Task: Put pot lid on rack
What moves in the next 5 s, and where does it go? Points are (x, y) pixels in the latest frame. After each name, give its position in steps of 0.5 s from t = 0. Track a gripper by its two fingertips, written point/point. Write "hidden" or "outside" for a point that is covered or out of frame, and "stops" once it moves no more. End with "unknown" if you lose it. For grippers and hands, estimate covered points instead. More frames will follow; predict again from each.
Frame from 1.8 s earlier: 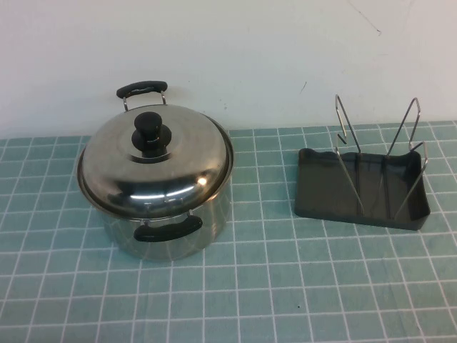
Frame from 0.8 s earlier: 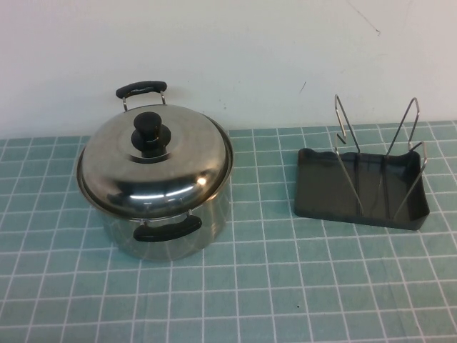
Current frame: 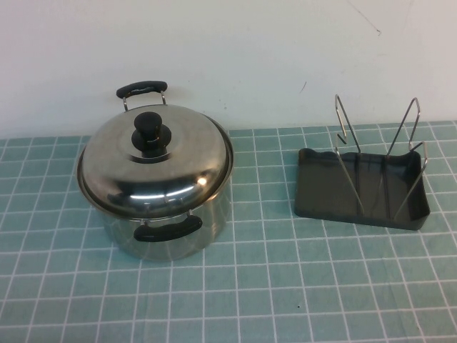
steel pot lid with black knob: (154, 160) (154, 160) (154, 160) (154, 160) (154, 160) (154, 160) (154, 160) (156, 158) (185, 99) (283, 82) (335, 93)
robot's left gripper: outside outside outside outside outside (55, 102)/(103, 110) (125, 101)/(167, 117) (152, 114)/(172, 120) (135, 12)/(159, 20) outside/(303, 6) outside/(322, 5)

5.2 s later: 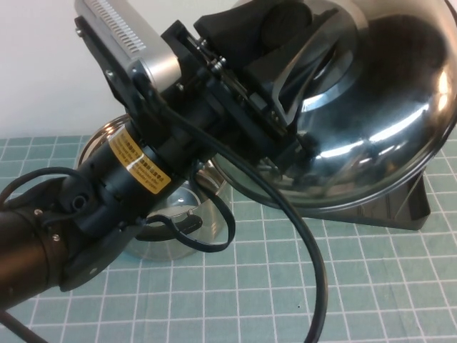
steel pot lid with black knob: (334, 91) (342, 95) (365, 85) (376, 76) (382, 77) (382, 94) (370, 115) (364, 126) (366, 129) stops
black tray with wire lid rack: (363, 179) (363, 179) (363, 179) (363, 179) (363, 179) (363, 179) (356, 177) (352, 177) stops
robot's left gripper: outside/(323, 3) outside/(329, 10) (307, 25)/(351, 47) (278, 50)/(331, 64) (220, 61)/(267, 73) (254, 103)/(255, 104) (208, 101)/(208, 101) (164, 76)/(165, 76) (110, 53)/(111, 53) outside (30, 257)/(30, 257)
robot's right gripper: outside (426, 93)/(415, 100) (400, 100)/(398, 99) (396, 95)/(396, 93) (415, 66)/(419, 63) (383, 127)/(388, 126) (351, 144)/(355, 143) (350, 159)/(367, 146) (409, 76)/(440, 60) outside outside

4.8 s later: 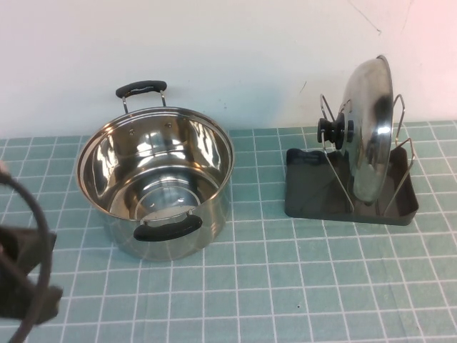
robot's left gripper: (43, 239)/(43, 240) (37, 303)/(38, 303) (63, 320)/(63, 320) (63, 320)/(63, 320) outside outside stops

